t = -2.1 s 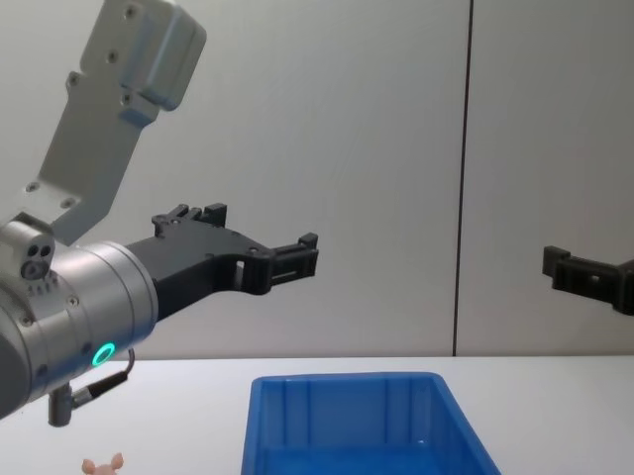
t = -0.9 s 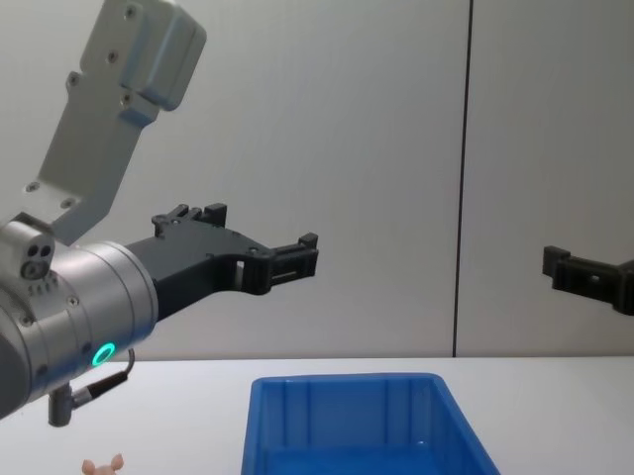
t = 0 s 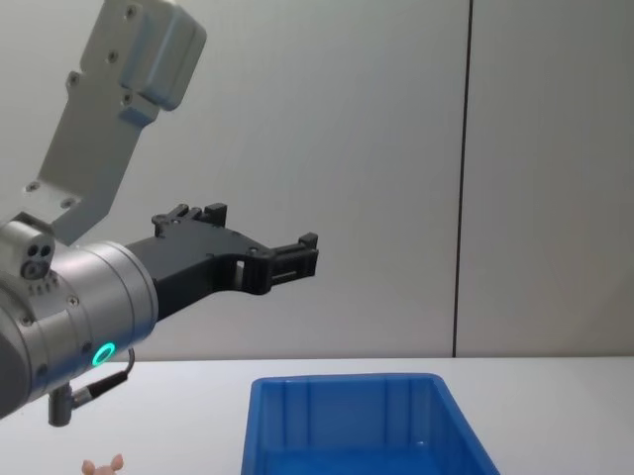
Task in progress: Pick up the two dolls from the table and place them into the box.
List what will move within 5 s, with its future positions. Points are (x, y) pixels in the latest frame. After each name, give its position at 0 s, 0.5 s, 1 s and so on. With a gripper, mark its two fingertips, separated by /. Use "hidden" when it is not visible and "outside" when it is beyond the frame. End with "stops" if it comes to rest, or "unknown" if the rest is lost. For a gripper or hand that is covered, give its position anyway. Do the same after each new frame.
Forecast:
brown toy lion: hidden hidden hidden hidden hidden hidden (630, 438) (625, 387) (580, 322) (505, 269) (410, 303)
right gripper: outside outside outside outside outside outside outside (626, 412)/(632, 404) (574, 362)/(586, 360) (485, 297)/(503, 300) (394, 301)/(418, 296)

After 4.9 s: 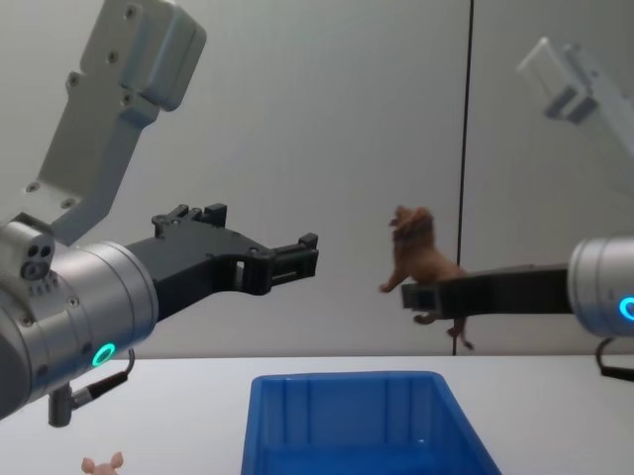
brown toy lion: (427, 267) (343, 448) (328, 457) stops
right gripper: (406, 297)/(427, 293) (347, 318)/(382, 311) (334, 318)/(377, 310) (409, 312)/(455, 306) (511, 346)/(509, 339) (596, 418)/(577, 411) outside outside outside outside outside

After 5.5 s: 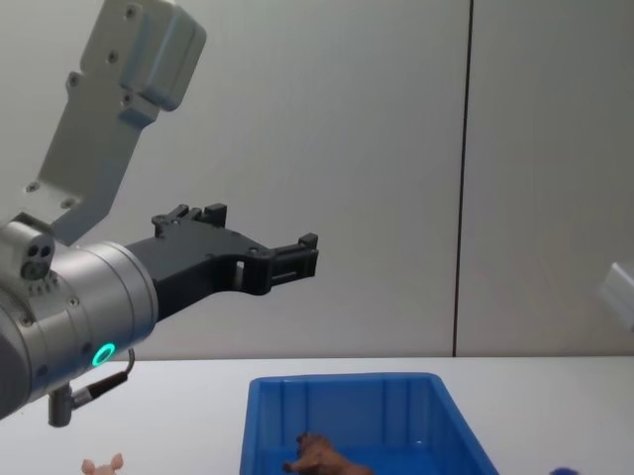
blue rubber duck: (565, 472) (523, 391) (482, 310) (439, 283) hidden hidden hidden hidden hidden hidden hidden
left gripper: (219, 219)/(311, 253) (219, 219)/(311, 253) (219, 219)/(311, 253) (219, 219)/(311, 253) (219, 219)/(311, 253) (219, 219)/(311, 253) (219, 219)/(311, 253) (219, 219)/(311, 253) (217, 220)/(309, 255) (209, 226)/(301, 262) (143, 278)/(238, 317)
right gripper: outside outside (449, 291)/(479, 277) (423, 295)/(454, 282) (407, 352)/(442, 340) (395, 402)/(436, 390) (404, 397)/(454, 384) (471, 338)/(524, 331) (572, 310)/(619, 306) (632, 308)/(632, 302) outside

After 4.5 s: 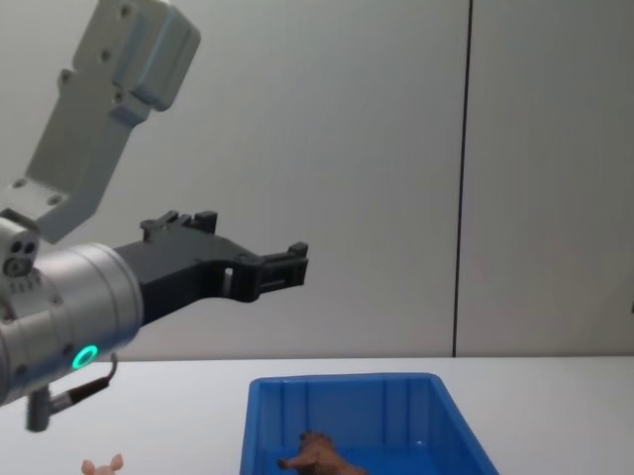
pink toy pig: (103, 468) (103, 468) (103, 468) (103, 468) (103, 468) (103, 468) (103, 468) (103, 468) (103, 468) (120, 468) (138, 467)
left gripper: (209, 226)/(301, 262) (143, 278)/(238, 317) (81, 358)/(181, 396) (76, 395)/(174, 422) (71, 432)/(166, 449) (65, 469)/(158, 473) (68, 473)/(149, 473) (71, 473)/(151, 473) (84, 473)/(152, 473) (101, 473)/(152, 473) (117, 473)/(152, 473)

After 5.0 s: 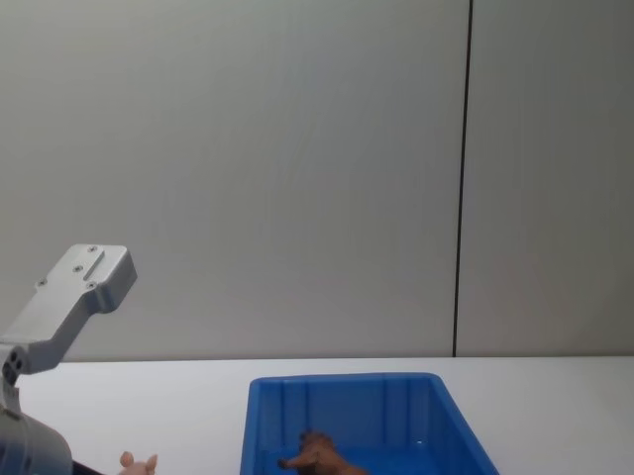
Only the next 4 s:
pink toy pig: (138, 467) (144, 411) (150, 354) (216, 292) (287, 279) (347, 329) (383, 423) (384, 467) (382, 469)
left gripper: (117, 473)/(152, 473) (132, 414)/(165, 418) (147, 352)/(178, 360) (214, 290)/(241, 298) (289, 275)/(313, 284) (352, 297)/(372, 308) (385, 324)/(405, 336) (398, 324)/(421, 336) (397, 312)/(420, 323)

